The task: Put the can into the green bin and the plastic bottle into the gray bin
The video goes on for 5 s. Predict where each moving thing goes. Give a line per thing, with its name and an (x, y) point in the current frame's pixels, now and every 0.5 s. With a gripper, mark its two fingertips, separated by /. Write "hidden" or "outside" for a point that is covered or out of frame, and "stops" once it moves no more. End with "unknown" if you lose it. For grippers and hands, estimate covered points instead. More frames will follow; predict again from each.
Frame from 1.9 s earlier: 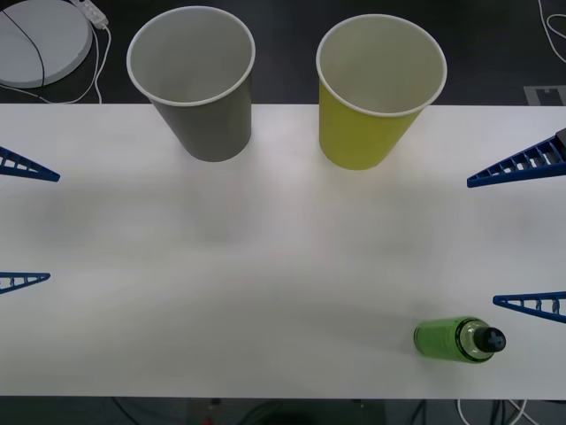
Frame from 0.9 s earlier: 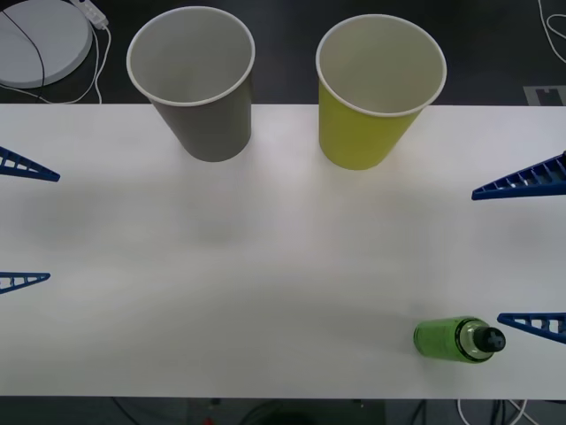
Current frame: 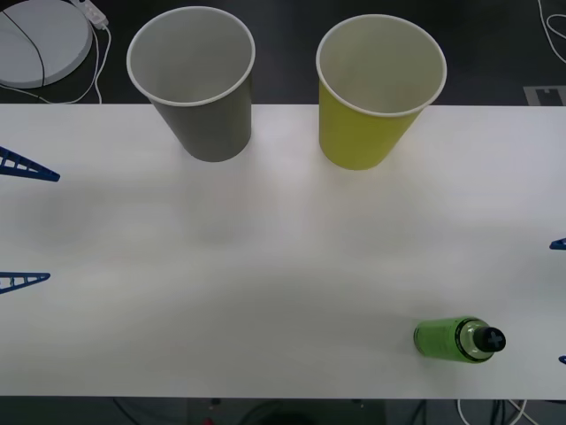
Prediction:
robot's right gripper: (564, 355)/(556, 249) outside outside outside outside (553, 409)/(563, 338) (514, 403)/(524, 333) (482, 394)/(493, 326) (457, 384)/(468, 317) (448, 375)/(458, 308) (454, 373)/(462, 305)

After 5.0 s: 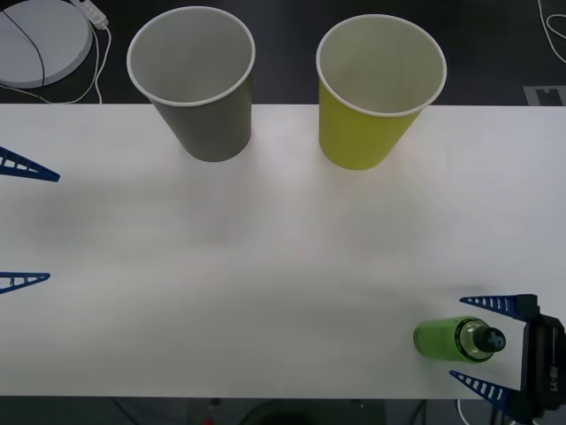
green plastic bottle with black cap: (458, 339) (458, 339) (458, 339) (458, 339) (458, 341) (461, 339) (464, 336) (461, 328) (430, 307) (404, 285) (379, 265)
robot's right gripper: (454, 373)/(462, 305) (452, 374)/(459, 305) (448, 376)/(455, 307) (443, 377)/(450, 307) (444, 364)/(449, 317) (446, 347)/(447, 333) (450, 339)/(451, 325) (447, 329)/(450, 315) (411, 302)/(417, 288) (381, 277)/(389, 264) (354, 253)/(364, 242)

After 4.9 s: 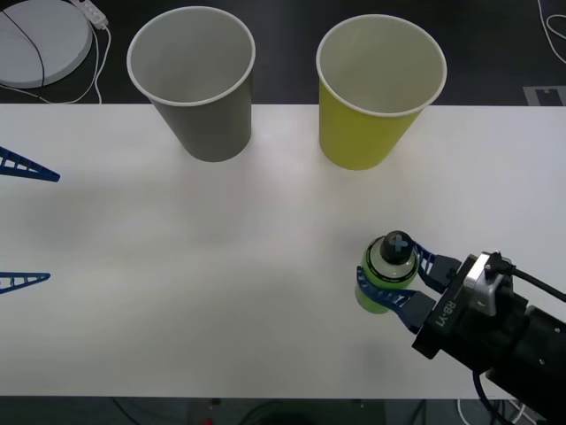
green plastic bottle with black cap: (386, 272) (358, 248) (336, 231) (325, 200) (303, 184) (280, 169) (267, 147) (257, 123) (247, 99) (233, 68) (222, 39)
robot's right gripper: (362, 260)/(371, 248) (333, 233)/(343, 222) (311, 213)/(323, 203) (302, 180)/(315, 172) (269, 162)/(282, 155) (253, 148)/(268, 142) (239, 120)/(254, 115) (236, 103)/(251, 100) (225, 78)/(241, 76) (209, 46)/(225, 46) (202, 16)/(218, 17)

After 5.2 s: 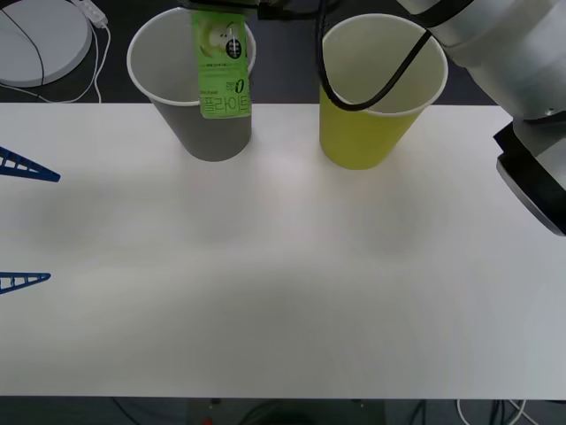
green plastic bottle with black cap: (219, 27) (210, 6) (197, 2) (184, 2) (179, 3) (175, 3) (194, 67) (208, 86) stops
robot's right gripper: (201, 5)/(217, 7) outside outside outside outside outside outside outside outside (143, 7)/outside (171, 38)/(247, 20)

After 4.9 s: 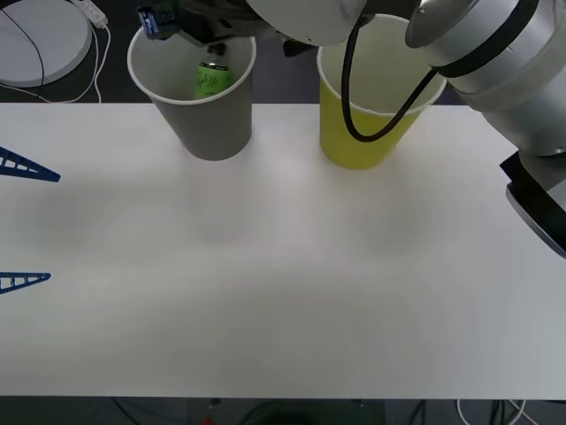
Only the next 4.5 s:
robot's right gripper: (167, 34)/(243, 16) (188, 51)/(260, 33) (174, 48)/(246, 32) (193, 77)/(254, 52) (241, 124)/(279, 88) (311, 161)/(323, 103) (374, 188)/(367, 120) (437, 223)/(417, 143) (491, 270)/(461, 172) (505, 299)/(475, 191)

